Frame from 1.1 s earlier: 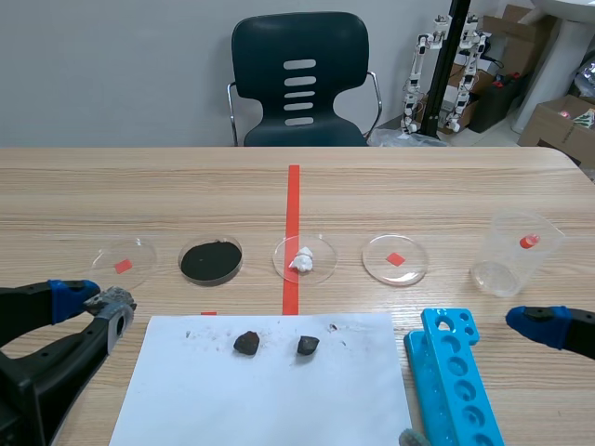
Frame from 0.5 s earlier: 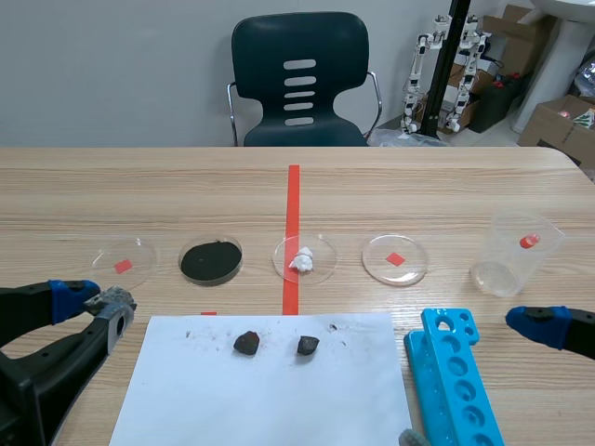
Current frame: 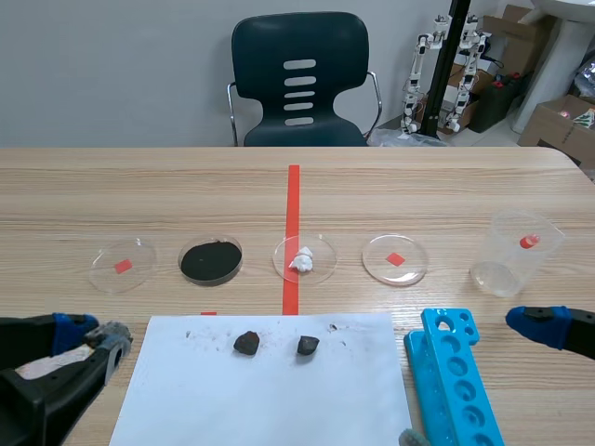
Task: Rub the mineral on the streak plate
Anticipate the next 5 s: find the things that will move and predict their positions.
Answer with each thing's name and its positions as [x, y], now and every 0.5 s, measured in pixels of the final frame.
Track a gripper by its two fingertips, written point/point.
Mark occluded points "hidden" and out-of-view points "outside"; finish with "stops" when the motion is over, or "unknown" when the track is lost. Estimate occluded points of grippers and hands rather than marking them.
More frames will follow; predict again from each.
robot's left gripper: [105, 330]/[122, 341] [95, 352]/[110, 356] [52, 324]/[67, 324] [26, 353]/[42, 352] [36, 354]/[52, 353] [71, 354]/[85, 353] [28, 355]/[45, 354] [70, 352]/[85, 351] [27, 356]/[43, 356] [58, 355]/[73, 354] [48, 355]/[64, 354]

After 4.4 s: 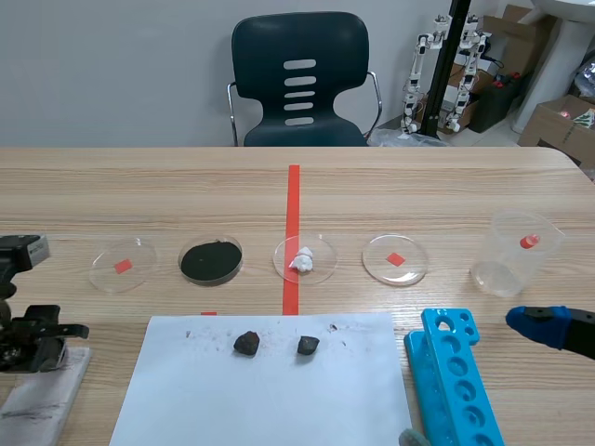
robot's left gripper: [52, 355]/[67, 354] [51, 355]/[67, 354] [33, 357]/[49, 356] [70, 354]/[85, 353] [37, 354]/[53, 354] [33, 321]/[50, 322] [97, 260]/[113, 265] [117, 312]/[134, 322] [115, 328]/[132, 339] stops

